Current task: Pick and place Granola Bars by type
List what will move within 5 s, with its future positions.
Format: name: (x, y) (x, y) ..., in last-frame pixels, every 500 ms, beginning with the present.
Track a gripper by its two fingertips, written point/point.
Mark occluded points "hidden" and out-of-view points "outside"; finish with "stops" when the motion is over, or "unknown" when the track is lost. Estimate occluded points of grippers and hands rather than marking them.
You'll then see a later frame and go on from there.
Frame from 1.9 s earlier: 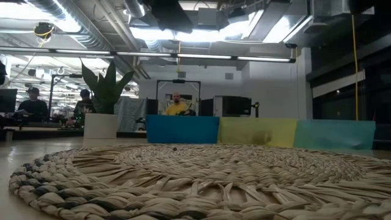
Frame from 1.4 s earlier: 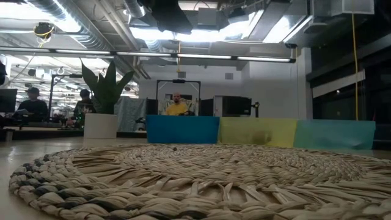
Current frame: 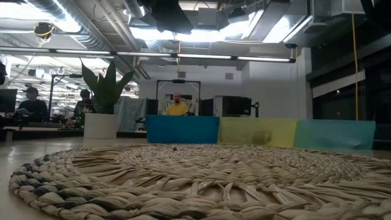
blue-wrapped granola bar: hidden hidden (345, 45) (300, 20) (262, 7) hidden hidden hidden hidden hidden hidden
robot's left gripper: (191, 34)/(192, 30) (191, 34)/(191, 30) (198, 25)/(198, 18) (206, 4)/outside outside outside outside outside outside outside outside
robot's right gripper: outside outside (368, 56)/(371, 58) (287, 16)/(288, 18) outside outside outside outside outside outside (245, 9)/(249, 20)

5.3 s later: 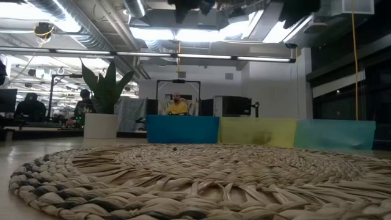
blue-wrapped granola bar: (206, 4) (226, 30) (246, 57) (250, 99) (255, 132) (257, 137) stops
robot's left gripper: (214, 2)/outside (242, 20)/(243, 18) (258, 63)/(259, 61) (256, 105)/(256, 104) (251, 114)/(255, 111) (256, 76)/(262, 66) outside outside outside (104, 13)/outside (100, 51)/(85, 42)
robot's right gripper: (281, 20)/(285, 28) (310, 27)/(314, 34) (322, 45)/(323, 52) (324, 25)/(321, 35) (335, 10)/(329, 23) (341, 4)/(333, 17) (334, 8)/(326, 20) (326, 8)/(319, 19) (326, 8)/(319, 19) (325, 14)/(319, 27) (323, 22)/(319, 34)

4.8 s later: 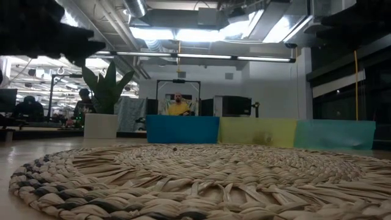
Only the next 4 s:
robot's left gripper: (107, 43)/(95, 34) (99, 51)/(82, 44) stops
robot's right gripper: (324, 21)/(319, 34) (323, 26)/(319, 38) (316, 22)/(311, 29) (324, 45)/(324, 45) (324, 46)/(323, 46) (324, 46)/(323, 46) (326, 44)/(325, 45) stops

